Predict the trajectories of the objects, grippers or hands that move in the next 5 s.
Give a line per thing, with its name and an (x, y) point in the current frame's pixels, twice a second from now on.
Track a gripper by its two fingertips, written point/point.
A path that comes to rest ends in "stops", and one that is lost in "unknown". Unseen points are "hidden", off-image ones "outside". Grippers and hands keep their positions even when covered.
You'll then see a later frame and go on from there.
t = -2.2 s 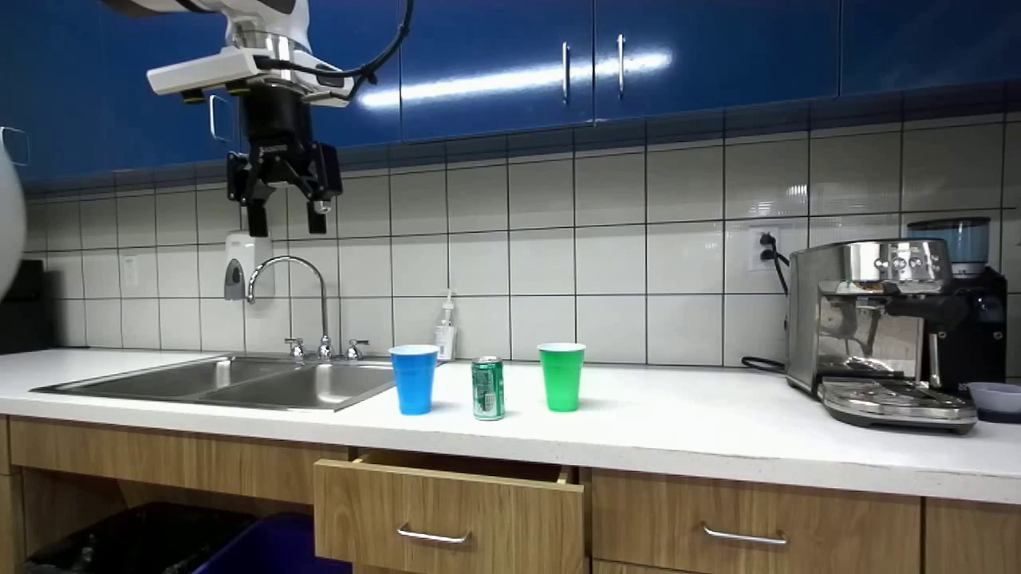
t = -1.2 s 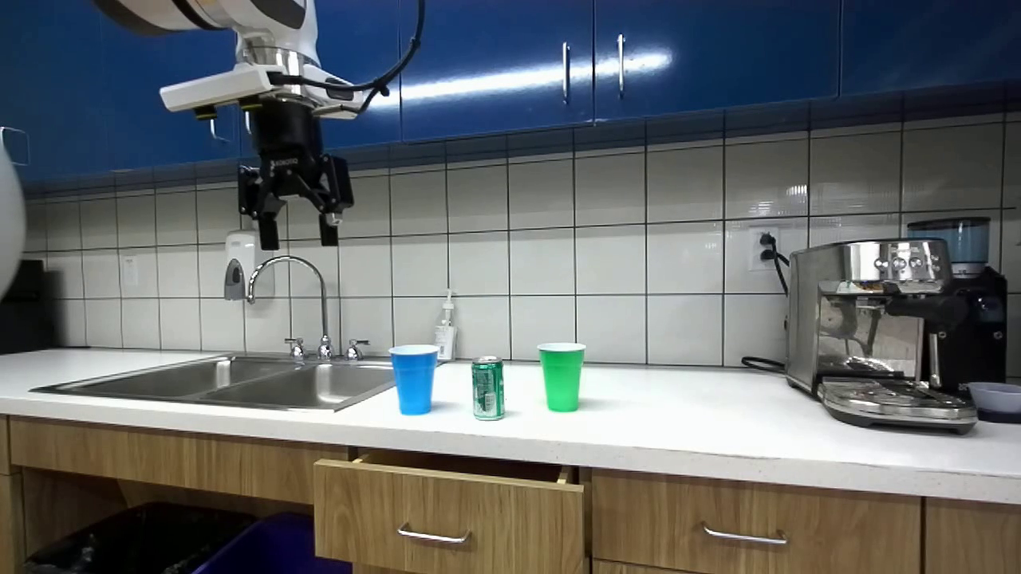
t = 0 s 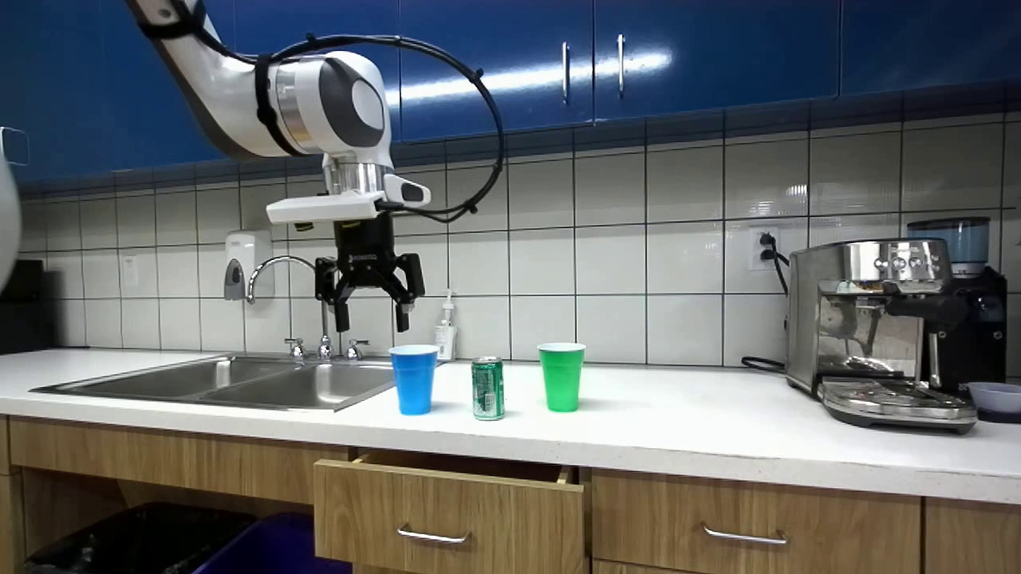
gripper: (403, 331)/(346, 332) (419, 364)/(363, 364) (436, 401)/(382, 401) (443, 416)/(389, 416) (443, 416)/(389, 415) (442, 430)/(388, 430) (444, 447)/(391, 446) (446, 450)/(393, 449) (450, 459)/(397, 458) (456, 461)/(404, 459) (461, 464)/(410, 462)

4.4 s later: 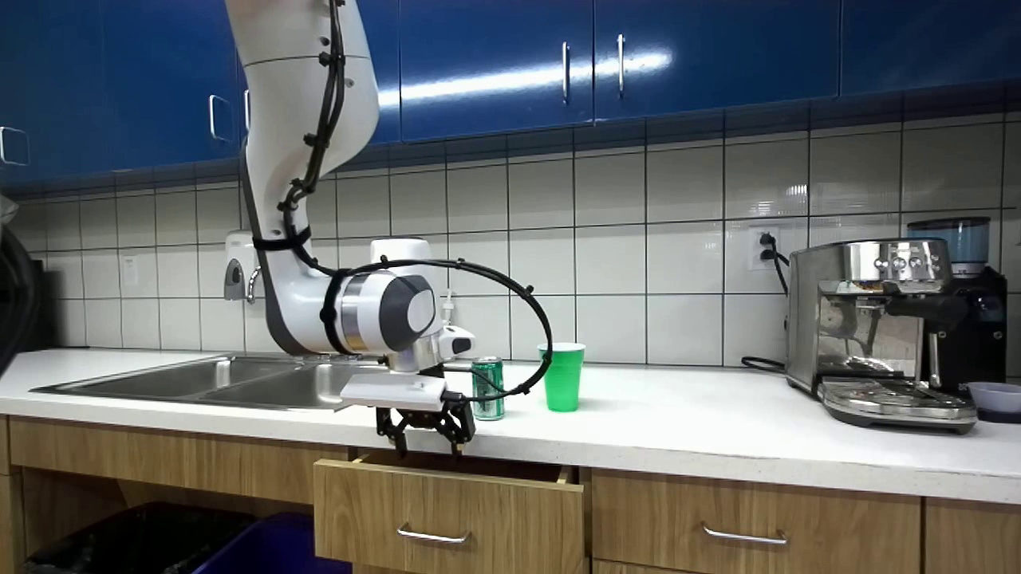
wooden drawer with metal handle: (450, 513) (450, 513) (450, 513) (449, 514) (447, 515) (443, 517) (440, 518) (434, 521) (427, 524) (422, 527) (419, 529)
gripper: (455, 460)/(403, 458) (460, 463)/(409, 461) (460, 471)/(409, 469) (455, 476)/(404, 470) (452, 481)/(400, 473) (448, 485)/(394, 480) (444, 488)/(390, 484) (437, 497)/(380, 492) (428, 507)/(369, 502) (418, 517)/(357, 512) (414, 524)/(353, 518)

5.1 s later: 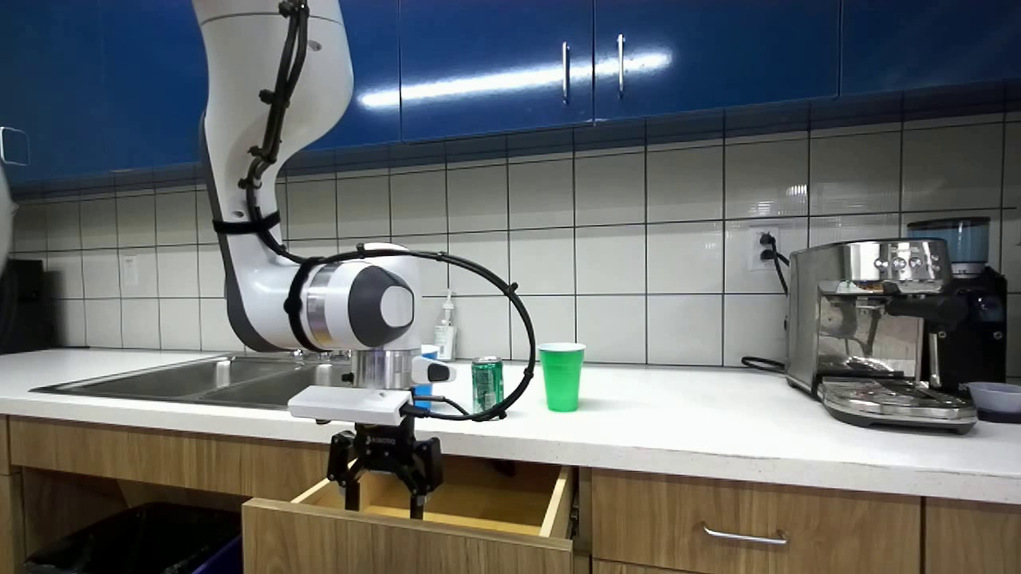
gripper: (415, 522)/(353, 515) (419, 495)/(360, 489) (444, 450)/(387, 446) (473, 415)/(417, 415) (493, 394)/(439, 396) (506, 387)/(453, 391) (511, 382)/(461, 387) (514, 377)/(465, 381) (511, 375)/(464, 378) (510, 375)/(464, 378) (504, 382)/(473, 384)

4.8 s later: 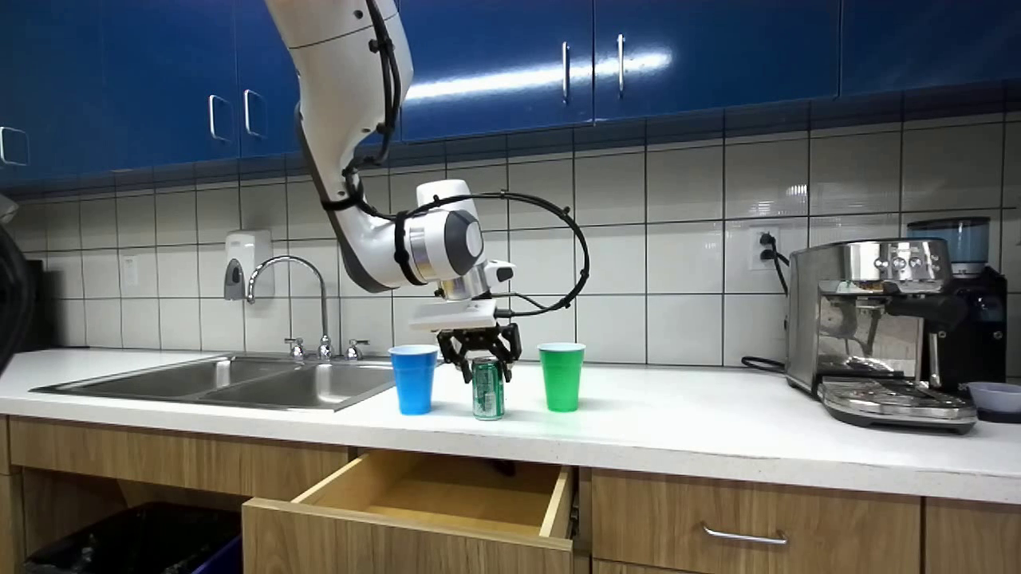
green soda can: (488, 387) (482, 385) (477, 382) (469, 381) (448, 391) (418, 408) (403, 426) (396, 443) (401, 461) (405, 474) (408, 485)
gripper: (507, 379)/(469, 382) (504, 382)/(473, 384) (499, 378)/(468, 379) (486, 375)/(455, 376) (468, 385)/(435, 386) (438, 400)/(402, 402) (423, 419)/(386, 421) (417, 434)/(378, 436) (422, 451)/(383, 455) (424, 464)/(386, 468) (430, 475)/(394, 476)

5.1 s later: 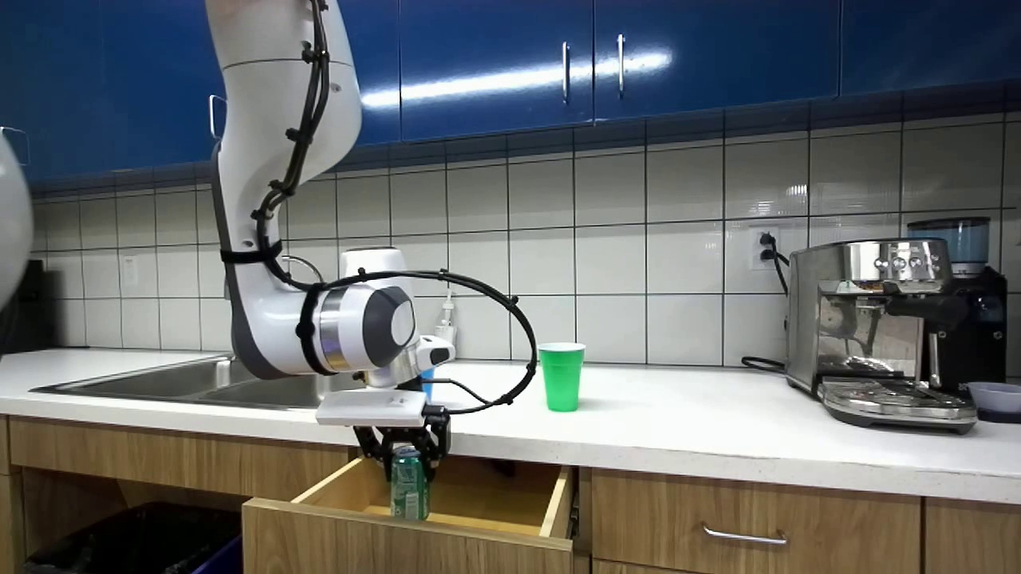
green soda can: (408, 488) (402, 495) (396, 501) stops
gripper: (429, 478)/(392, 479) (416, 490)/(380, 490) (413, 500)/(377, 500) (417, 497)/(372, 497) (420, 489)/(366, 489) (414, 474)/(361, 474) (400, 477)/(345, 473) (408, 467)/(351, 464) (402, 456)/(343, 451) (402, 445)/(341, 440) (395, 457)/(331, 450)

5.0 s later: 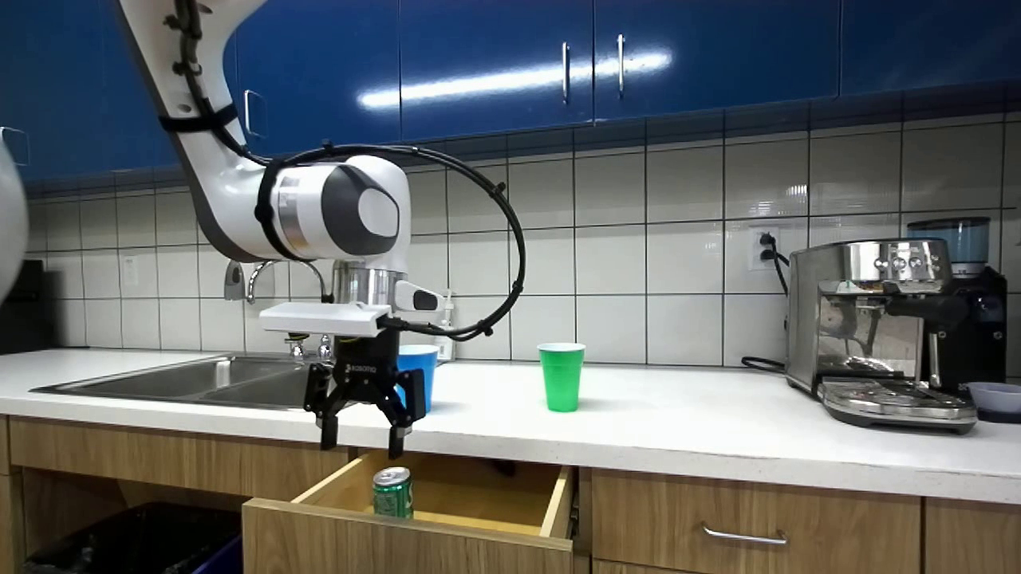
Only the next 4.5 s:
green soda can: (394, 505) (394, 505) (394, 505) (394, 505) (394, 505) (395, 505) (398, 501) (406, 495) (410, 491) (413, 488)
gripper: (395, 457)/(331, 450) (385, 475)/(317, 467) (382, 498)/(312, 488) (384, 528)/(313, 517) (396, 540)/(328, 530) (404, 545)/(337, 537) (413, 537)/(347, 532) (424, 528)/(361, 526) (431, 522)/(370, 519) (435, 520)/(377, 515)

